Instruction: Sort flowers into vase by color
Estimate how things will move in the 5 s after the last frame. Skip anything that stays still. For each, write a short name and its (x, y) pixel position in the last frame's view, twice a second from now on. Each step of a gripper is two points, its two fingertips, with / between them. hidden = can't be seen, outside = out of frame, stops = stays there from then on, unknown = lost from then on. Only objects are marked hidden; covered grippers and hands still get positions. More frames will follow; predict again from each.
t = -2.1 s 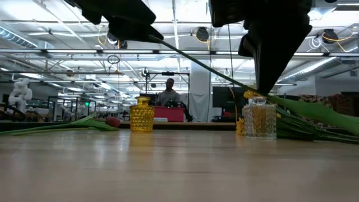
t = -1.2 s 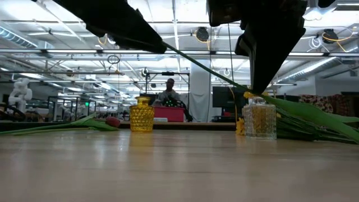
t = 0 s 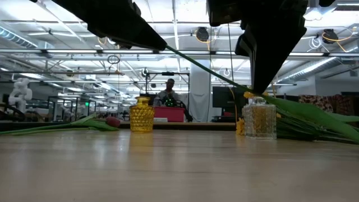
red tulip with green stem: (289, 106) (259, 111) (209, 22) (170, 1) hidden hidden hidden hidden hidden hidden hidden
robot's left gripper: (165, 48)/(164, 48) (139, 45)/(139, 45) outside outside outside outside outside outside outside outside outside
robot's right gripper: (256, 93)/(256, 93) (252, 65)/(249, 67) outside outside outside outside outside outside outside outside outside

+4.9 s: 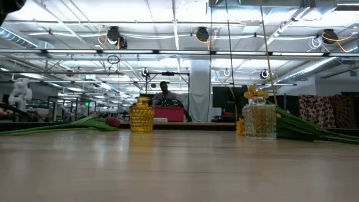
red tulip with green stem: hidden hidden (27, 2) (53, 7) (78, 13) (88, 14) (87, 13) (104, 6) (128, 6) (129, 22) (129, 38)
robot's left gripper: outside outside outside outside outside outside outside outside outside (129, 27)/(129, 27) (132, 43)/(132, 43)
robot's right gripper: outside outside outside outside outside outside outside outside outside/(155, 5) (133, 14)/(146, 22) (135, 24)/(145, 26)

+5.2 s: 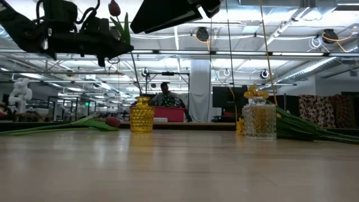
red tulip with green stem: (129, 45) (131, 53) (132, 57) (132, 61) (132, 59) (126, 67) (127, 68) (127, 68) (128, 73) stops
robot's left gripper: (133, 48)/(133, 47) (135, 57)/(136, 56) (137, 59)/(137, 58) (136, 64)/(136, 63) (136, 64)/(137, 62) (134, 74)/(138, 68) (134, 81)/(138, 75) (115, 102)/(119, 97) (83, 106)/(89, 103) (64, 113)/(70, 114) (67, 122)/(72, 124)
robot's right gripper: (136, 30)/(145, 31) (133, 38)/(142, 38) (133, 38)/(142, 38) (132, 37)/(140, 38) (132, 37)/(140, 38) (132, 39)/(141, 39) (136, 44)/(144, 44) stops

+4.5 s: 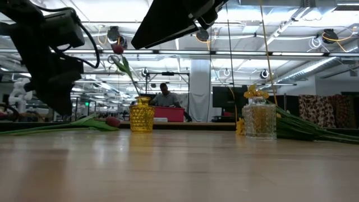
red tulip with green stem: (74, 124) (74, 124) (77, 117) (82, 105) (88, 92) (91, 74) (92, 52) (94, 29) (98, 20) (102, 20) (105, 17)
robot's left gripper: (64, 113)/(70, 114) (67, 122)/(72, 124) (66, 125)/(70, 127) (68, 126)/(68, 126) (65, 109)/(65, 109) (90, 36)/(90, 36) outside outside outside outside outside
robot's right gripper: (137, 45)/(145, 45) (136, 44)/(144, 44) (136, 44)/(144, 44) (136, 44)/(144, 45) (137, 45)/(145, 45) (118, 48)/(127, 50) outside outside outside outside outside

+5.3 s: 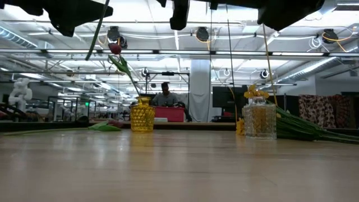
red tulip with green stem: (104, 11) (104, 12) (102, 13) (96, 14) (92, 15) (91, 15) (92, 15) (95, 15) (100, 16) (116, 21) (135, 26)
robot's left gripper: (112, 9)/outside (118, 10)/(114, 2) (112, 4)/(112, 3) (106, 3)/(106, 3) (104, 3)/(104, 2) (104, 1)/(103, 1) (103, 1)/outside (109, 3)/(109, 2) (113, 3)/(112, 1) (98, 27)/(98, 19) (115, 37)/(115, 35)
robot's right gripper: outside outside outside outside outside outside outside outside outside outside (160, 4)/(160, 4)

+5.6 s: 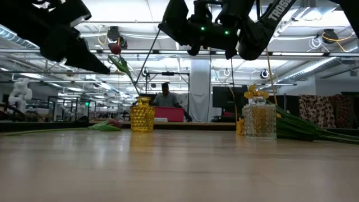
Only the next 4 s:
red tulip with green stem: (158, 34) (161, 39) (162, 44) (160, 52) (157, 61) (159, 67) (160, 70) stops
robot's left gripper: (109, 71)/(109, 71) (101, 88)/(100, 89) (99, 91)/(99, 91) (100, 90)/(100, 90) (100, 90)/(100, 90) (101, 90)/(101, 90) (95, 96)/(95, 96) (86, 108)/(88, 108) (83, 118)/(89, 118)
robot's right gripper: (160, 27)/(160, 27) (162, 37)/(162, 37) (162, 43)/(162, 43) (160, 50)/(160, 50) (156, 59)/(156, 59) (151, 66)/(154, 69) (151, 79)/(159, 83) (159, 74)/(169, 79) (170, 73)/(179, 78)

